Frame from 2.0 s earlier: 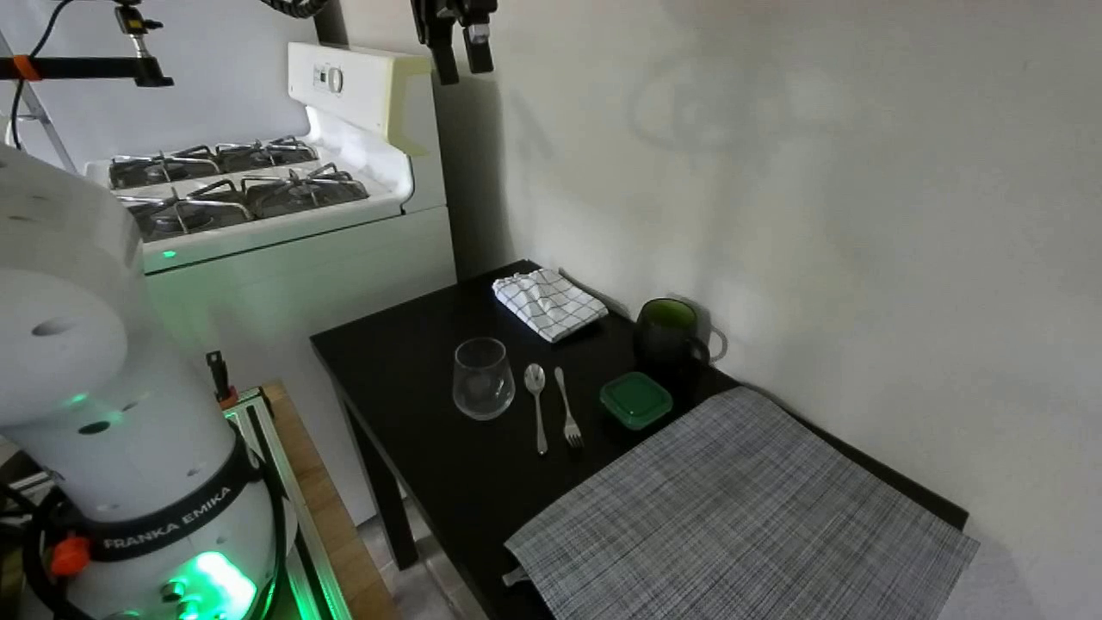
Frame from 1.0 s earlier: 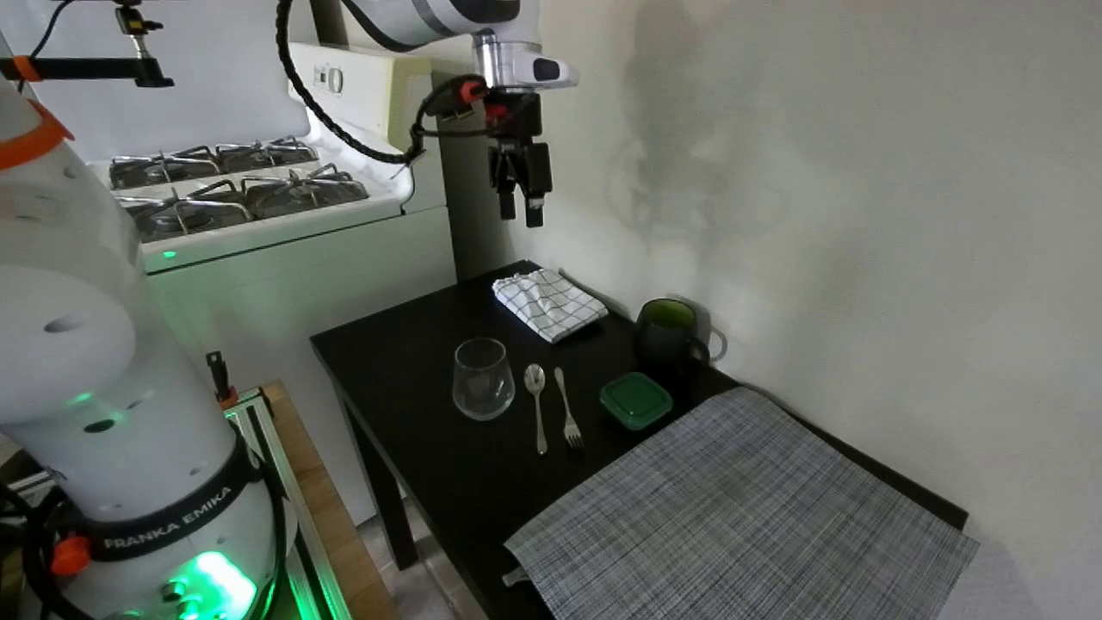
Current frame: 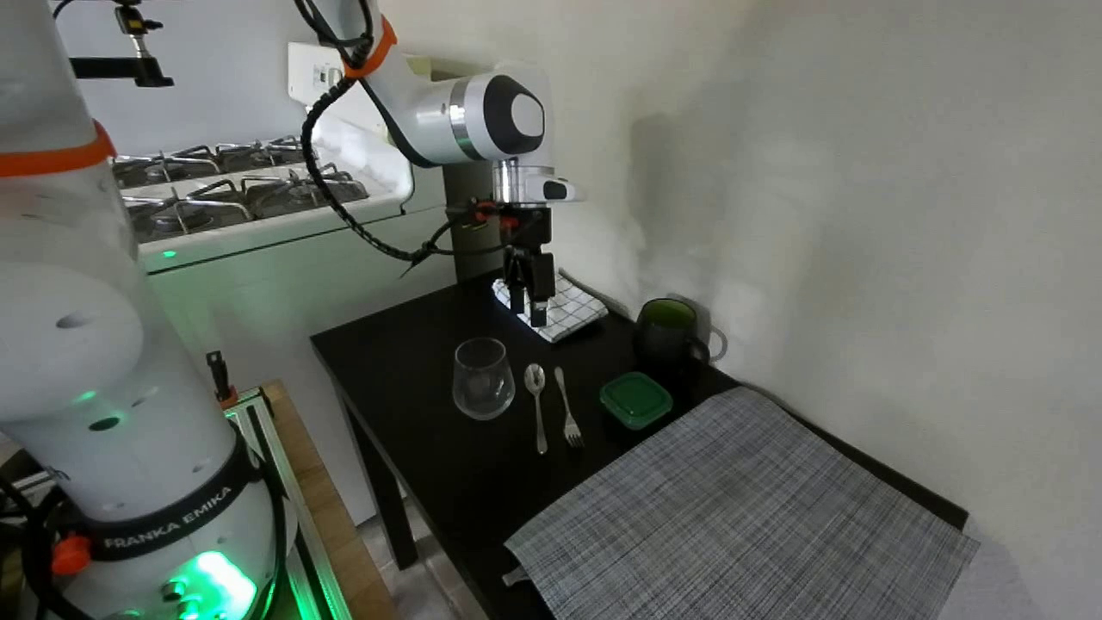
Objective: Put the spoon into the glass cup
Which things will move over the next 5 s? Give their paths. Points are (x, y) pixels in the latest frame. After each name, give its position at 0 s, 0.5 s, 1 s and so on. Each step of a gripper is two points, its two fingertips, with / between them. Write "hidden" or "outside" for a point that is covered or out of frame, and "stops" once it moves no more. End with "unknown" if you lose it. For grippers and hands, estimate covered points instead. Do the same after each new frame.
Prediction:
metal spoon: (537, 403) (537, 403) (537, 403) (537, 403) (538, 403) (538, 403) (536, 399) (544, 379) (548, 356) (539, 327) (520, 307)
gripper: (539, 329)/(519, 317) (532, 348)/(512, 336) (534, 352)/(513, 339) (538, 358)/(518, 341) (540, 368)/(523, 355) (539, 372)/(534, 368) (546, 365)/(544, 364) (556, 349)/(555, 348) (570, 320)/(568, 319) (557, 284)/(556, 283) (541, 261)/(540, 259)

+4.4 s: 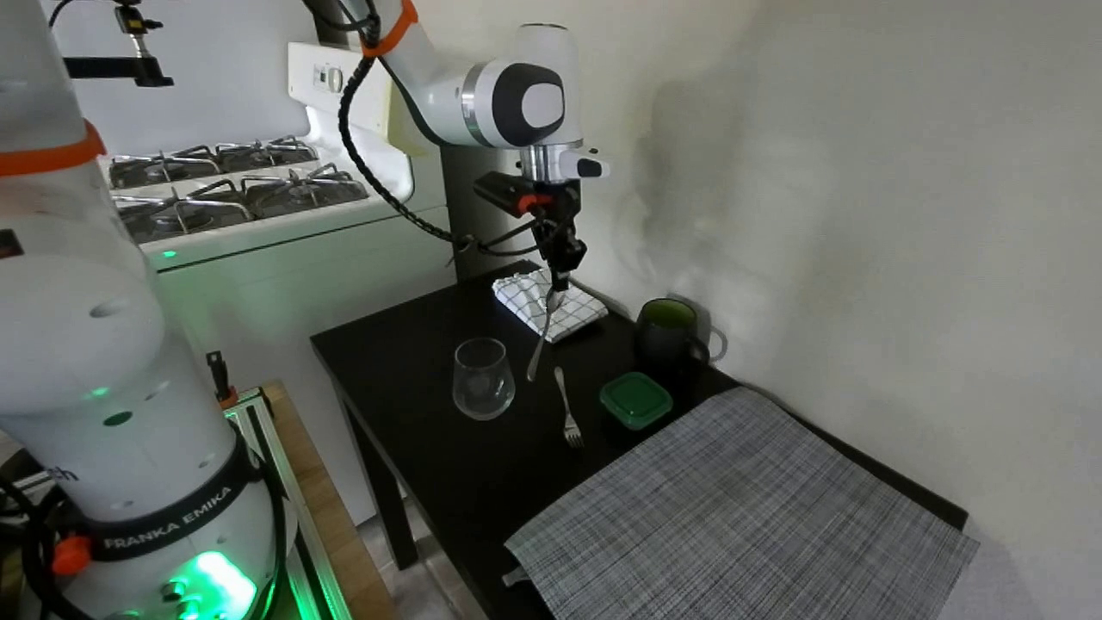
metal spoon: (544, 331) (521, 311) (517, 289) (495, 302) (484, 305) (486, 306) (486, 305) (490, 315) (491, 326) (489, 333) (482, 343)
gripper: (562, 290)/(561, 289) (541, 266)/(539, 265) (538, 245)/(537, 243) (516, 252)/(515, 251) (503, 254)/(502, 253) (503, 258)/(502, 256) (502, 256)/(500, 254) (511, 265)/(509, 263) (509, 276)/(507, 274) stops

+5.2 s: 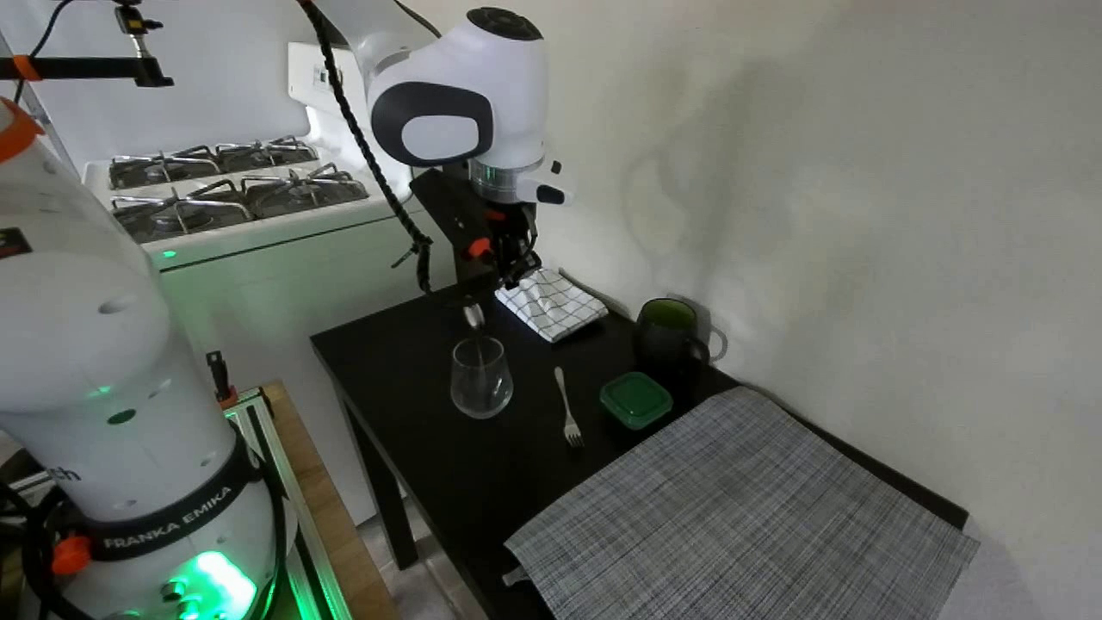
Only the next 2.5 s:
gripper: (511, 287)/(504, 278) (521, 293)/(496, 263) (531, 290)/(500, 257) (517, 293)/(483, 264) (500, 297)/(467, 269) (500, 297)/(466, 269)

